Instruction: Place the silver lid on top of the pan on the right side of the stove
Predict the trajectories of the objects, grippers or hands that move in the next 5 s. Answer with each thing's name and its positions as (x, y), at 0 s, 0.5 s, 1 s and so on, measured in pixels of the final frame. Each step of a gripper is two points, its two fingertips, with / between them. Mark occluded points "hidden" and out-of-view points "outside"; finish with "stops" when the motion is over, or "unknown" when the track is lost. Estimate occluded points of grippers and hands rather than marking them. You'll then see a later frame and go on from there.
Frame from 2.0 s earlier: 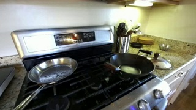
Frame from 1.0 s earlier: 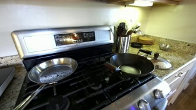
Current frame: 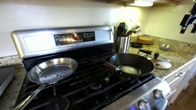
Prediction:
gripper: (192, 33)/(182, 34) (192, 33)/(182, 34) (181, 42)/(171, 43) (173, 48)/(164, 48) (172, 48)/(163, 49) (168, 50)/(159, 51) (162, 54)/(154, 55) (159, 56)/(153, 57) stops

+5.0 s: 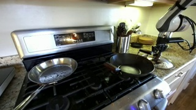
silver lid with knob: (161, 62) (161, 62) (161, 62) (161, 62) (161, 62) (161, 57) (161, 49) (161, 41) (153, 39) (146, 43) (140, 48)
gripper: (158, 56)/(154, 56) (161, 54)/(153, 55) (163, 55)/(155, 56) (162, 56)/(156, 57) (160, 57)/(156, 57) (161, 53)/(156, 53) (165, 44)/(161, 44) (166, 34)/(163, 35) (155, 33)/(153, 33) (146, 37)/(145, 38) (141, 41)/(141, 42)

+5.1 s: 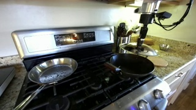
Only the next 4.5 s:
silver lid with knob: (139, 49) (138, 58) (134, 63) (133, 64) (131, 65) (130, 64) (130, 65) stops
gripper: (140, 43)/(140, 44) (134, 50)/(135, 53) (130, 54)/(133, 57) (130, 55)/(132, 58) (128, 56)/(130, 59) (127, 56)/(129, 59) (127, 56)/(129, 59) (128, 56)/(130, 59) (128, 52)/(132, 58) (139, 48)/(141, 54)

